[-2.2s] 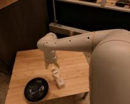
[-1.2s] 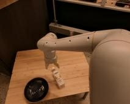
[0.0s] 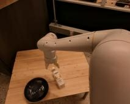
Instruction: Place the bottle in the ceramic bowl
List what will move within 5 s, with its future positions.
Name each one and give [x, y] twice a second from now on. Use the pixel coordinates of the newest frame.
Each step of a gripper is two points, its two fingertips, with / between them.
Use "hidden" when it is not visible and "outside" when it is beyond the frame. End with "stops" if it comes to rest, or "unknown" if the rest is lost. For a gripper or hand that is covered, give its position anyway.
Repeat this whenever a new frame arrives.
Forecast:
robot's right gripper: [46, 68]/[59, 66] [46, 68]/[59, 66] [44, 67]/[56, 64] [44, 68]/[56, 64] [47, 70]/[58, 67] [49, 73]/[60, 69] [49, 74]/[60, 70] [49, 75]/[60, 71] [49, 75]/[60, 72] [49, 76]/[59, 73] [49, 77]/[58, 74]

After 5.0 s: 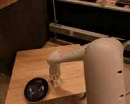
small bottle with white cap and label: [56, 79] [55, 79] [53, 78] [51, 76] [45, 72] [41, 74] [38, 77] [36, 81] [37, 82] [36, 86] [35, 89]
robot's right gripper: [49, 77]/[58, 74] [50, 77]/[57, 75] [51, 77]/[55, 75] [51, 73]/[51, 72] [45, 68]/[46, 67] [40, 70]/[41, 69] [37, 74]/[38, 73] [34, 78]/[36, 76] [30, 82]/[40, 75] [29, 84]/[42, 75] [29, 84]/[42, 75]

